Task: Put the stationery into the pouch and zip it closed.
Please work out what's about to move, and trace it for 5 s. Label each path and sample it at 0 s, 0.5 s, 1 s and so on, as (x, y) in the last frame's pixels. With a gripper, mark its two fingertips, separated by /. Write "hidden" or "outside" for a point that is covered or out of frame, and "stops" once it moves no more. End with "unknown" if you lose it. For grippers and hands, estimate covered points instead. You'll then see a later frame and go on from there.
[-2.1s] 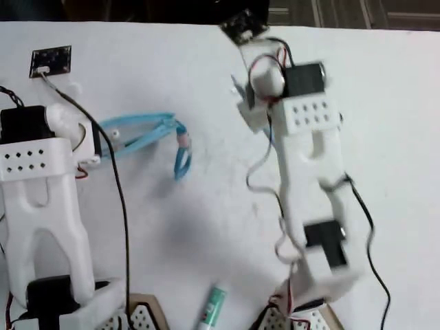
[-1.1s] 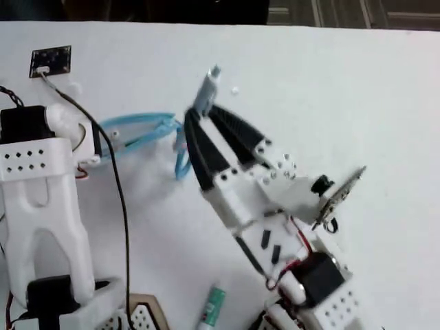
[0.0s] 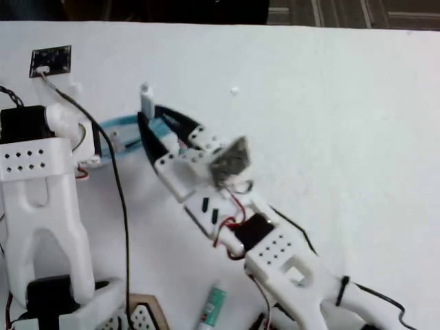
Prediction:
light blue pen: (148, 110) (128, 135) (126, 138) stops
green and white glue stick: (212, 311) (212, 311) (212, 311) (212, 311) (212, 311) hidden hidden hidden (141, 273) hidden hidden
right gripper: (140, 112)/(155, 107) (133, 114)/(169, 87) (157, 157)/(196, 130) (186, 214)/(222, 191) (215, 271)/(248, 252) (211, 293)/(239, 276) (197, 308)/(221, 290) (175, 300)/(198, 285) (187, 269)/(214, 251) (166, 259)/(196, 246) (134, 254)/(166, 249)

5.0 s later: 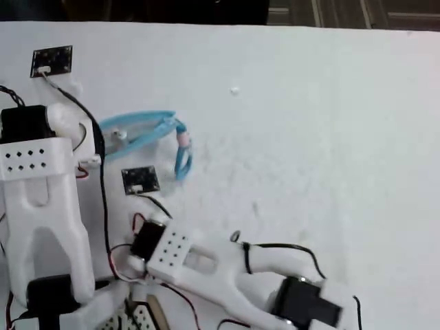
green and white glue stick: hidden (142, 268) (141, 267) (159, 240) (172, 167) (140, 107) (126, 100) hidden hidden hidden hidden
right gripper: (134, 254)/(166, 249) (131, 258)/(159, 256) (133, 258)/(148, 258) (154, 224)/(169, 224) (169, 144)/(191, 146) (134, 82)/(160, 80) (115, 80)/(137, 72) (109, 108)/(147, 88) (119, 130)/(161, 106) (148, 145)/(176, 127) (177, 159)/(191, 147)

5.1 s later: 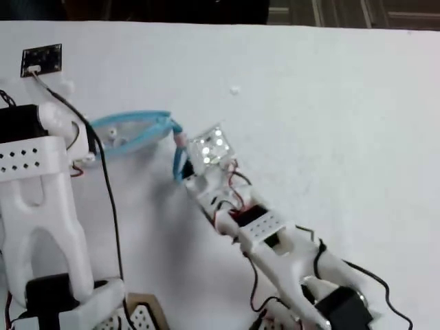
clear pouch with blue trim: (131, 138) (131, 137) (131, 137) (131, 137) (138, 137) (178, 147) (177, 151) (157, 158) (134, 156) (140, 134) (154, 133)
light blue pen: (118, 138) (118, 138) (118, 138) (118, 138) (128, 133) (168, 136) (167, 139) (139, 142) (112, 140) (151, 142) hidden
green and black pen: (116, 141) (116, 141) (116, 141) (116, 141) (117, 137) hidden hidden hidden hidden (147, 165) hidden
left gripper: (96, 149)/(96, 142) (96, 149)/(96, 142) (96, 149)/(96, 142) (96, 149)/(96, 142) (99, 129)/(98, 121) (116, 89)/(113, 77) (78, 89)/(71, 74) (97, 174)/(56, 175) (136, 163)/(90, 174) (120, 148)/(105, 136) (139, 138)/(133, 123)
right gripper: (183, 162)/(194, 151) (188, 147)/(199, 134) (192, 132)/(204, 117) (197, 117)/(209, 100) (242, 46)/(253, 37) (210, 1)/(232, 0) outside outside outside outside outside

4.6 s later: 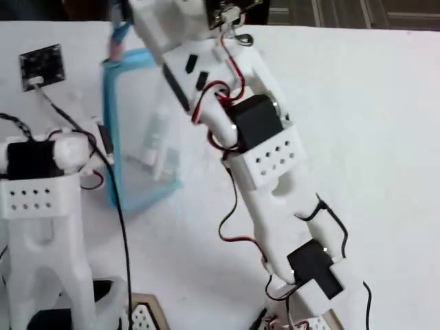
clear pouch with blue trim: (143, 129) (157, 135) (170, 140) (177, 144) (171, 147) (166, 154) (160, 164) (173, 164) (229, 123) (230, 93) (214, 104)
light blue pen: (162, 143) hidden hidden hidden hidden hidden hidden hidden (233, 132) (233, 95) (225, 98)
green and white glue stick: (153, 140) hidden hidden hidden hidden hidden hidden hidden hidden (232, 63) hidden
green and black pen: (147, 165) hidden hidden hidden hidden hidden hidden hidden hidden (224, 115) (215, 110)
left gripper: (113, 146)/(107, 128) (145, 136)/(140, 122) (177, 126)/(173, 117) (190, 123)/(186, 115) (175, 128)/(169, 118) (162, 141)/(156, 130) (150, 157)/(145, 148) (137, 172)/(132, 164) (123, 176)/(120, 169) (116, 171)/(111, 163) (102, 160)/(96, 153)

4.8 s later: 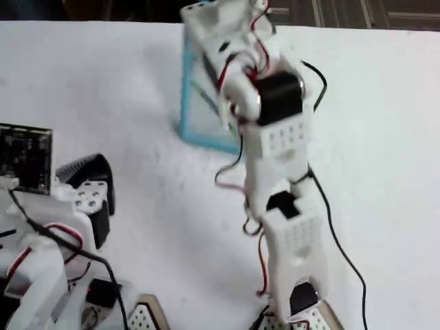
clear pouch with blue trim: (221, 89) (202, 126) (182, 162) (190, 176) (207, 192) (225, 201) stops
light blue pen: (225, 98) hidden hidden hidden (214, 190) (228, 204) (228, 204) (228, 204) (231, 202) stops
green and white glue stick: hidden hidden hidden hidden (200, 189) (218, 207) stops
green and black pen: (215, 110) hidden hidden hidden (202, 174) (221, 168) stops
left gripper: (107, 162)/(100, 154) (96, 158)/(89, 151) (85, 155)/(78, 148) (90, 157)/(84, 151) (96, 153)/(89, 148) (93, 151)/(86, 147) (84, 165)/(77, 161) (108, 193)/(101, 190) (111, 214)/(104, 211) (110, 218)/(104, 214) (110, 218)/(104, 214)
right gripper: outside outside (206, 28)/(230, 24) (217, 82)/(239, 80) (229, 147)/(247, 144) (240, 196)/(250, 191) (246, 199)/(252, 193) (245, 218)/(251, 210) (245, 231)/(252, 225) stops

